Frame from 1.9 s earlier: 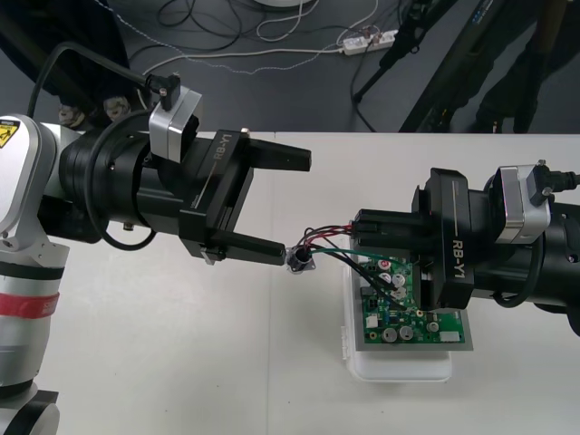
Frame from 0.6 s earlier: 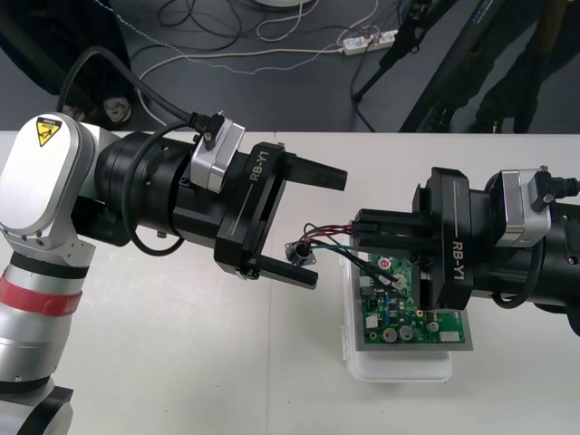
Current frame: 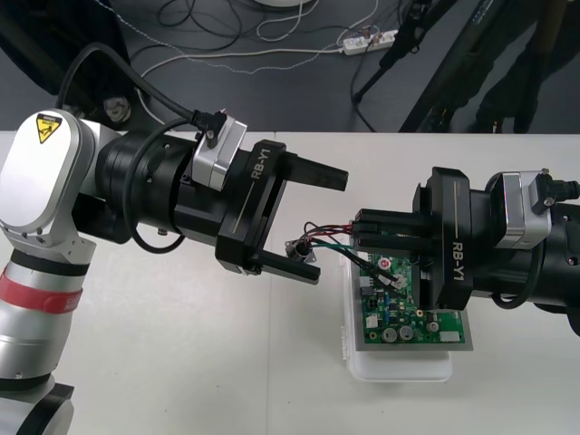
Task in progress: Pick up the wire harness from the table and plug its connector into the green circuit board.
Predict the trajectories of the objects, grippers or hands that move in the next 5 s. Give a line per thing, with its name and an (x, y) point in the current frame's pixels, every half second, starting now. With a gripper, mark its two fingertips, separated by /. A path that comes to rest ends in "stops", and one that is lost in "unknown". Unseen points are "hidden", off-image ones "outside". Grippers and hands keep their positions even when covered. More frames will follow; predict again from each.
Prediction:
wire harness with connectors: (337, 252) (337, 254) (338, 255) (340, 254) (340, 254) (337, 254) (317, 269) (300, 278) (284, 285) (264, 294) (260, 305)
robot's left gripper: (314, 277)/(340, 195) (320, 274)/(342, 207) (340, 241)/(341, 239) (341, 240)/(341, 238) (340, 240)/(341, 238) (339, 239)/(340, 237) (312, 251)/(312, 249) (289, 259)/(290, 257) (270, 271)/(270, 269) (256, 285)/(256, 283) (252, 307)/(252, 306)
robot's right gripper: (356, 232)/(356, 220) (356, 232)/(356, 220) (355, 233)/(356, 221) (355, 233)/(356, 221) (353, 272)/(358, 185) (354, 277)/(359, 178) (402, 288)/(400, 195) (479, 317)/(457, 233) (522, 335)/(498, 263) (543, 338)/(519, 272) (551, 328)/(535, 264)

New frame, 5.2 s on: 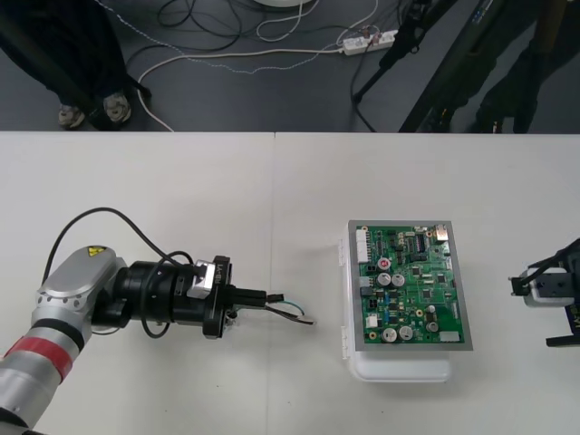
wire harness with connectors: (261, 309) (284, 299) (296, 301) (303, 304) (306, 304) (308, 300) (309, 295) (310, 293) stops
robot's left gripper: (258, 307)/(258, 305) (277, 296)/(277, 294) (292, 301)/(292, 300) (301, 302)/(301, 301) (306, 304)/(307, 302) (312, 301)/(312, 300) (316, 295)/(316, 293) (324, 299)/(324, 297) (328, 299)/(328, 297) (331, 298)/(331, 297) (333, 300)/(333, 298)
robot's right gripper: (549, 332)/(533, 269) (521, 319)/(508, 260) (500, 317)/(484, 260) (481, 305)/(468, 249) (472, 307)/(460, 251) (467, 310)/(455, 254) (465, 311)/(453, 255) stops

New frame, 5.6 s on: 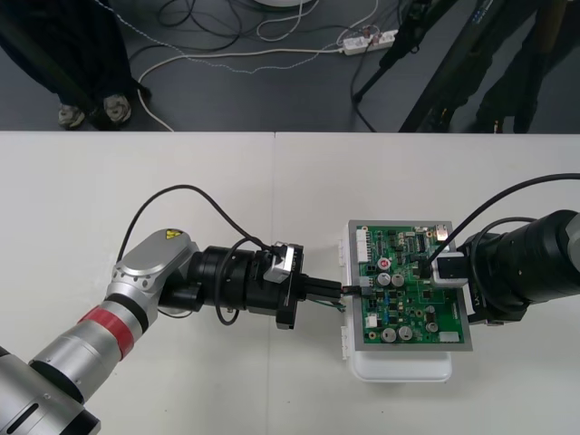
robot's left gripper: (334, 299)/(335, 297) (334, 299)/(335, 298) (334, 301)/(334, 299) (335, 299)/(335, 297) (336, 297)/(336, 296) (337, 298)/(337, 296) (342, 298)/(342, 296) (342, 298)/(342, 296) (341, 312)/(344, 281) (340, 324)/(345, 266) (316, 314)/(323, 255)
robot's right gripper: (463, 312)/(453, 256) (463, 312)/(453, 256) (463, 312)/(453, 256) (463, 312)/(453, 256) (463, 312)/(453, 256) (463, 312)/(453, 256) (463, 312)/(453, 256) (463, 312)/(453, 256) (463, 312)/(453, 256) (469, 313)/(461, 258) (490, 303)/(483, 248)

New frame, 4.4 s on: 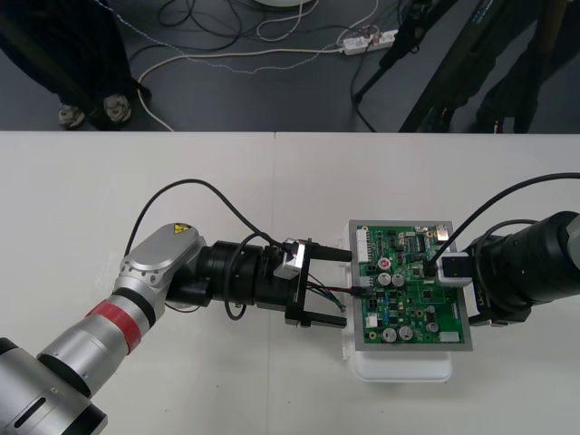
robot's left gripper: (340, 325)/(346, 266) (324, 317)/(331, 259) (276, 322)/(289, 260) (206, 321)/(219, 257) (126, 313)/(139, 248) (63, 320)/(87, 247) (35, 323)/(65, 248) (29, 333)/(61, 258) stops
robot's right gripper: (468, 313)/(459, 258) (484, 307)/(477, 253) (515, 296)/(514, 240) (531, 290)/(530, 230) (562, 285)/(554, 214) (578, 291)/(565, 217) outside outside outside/(570, 204) stops

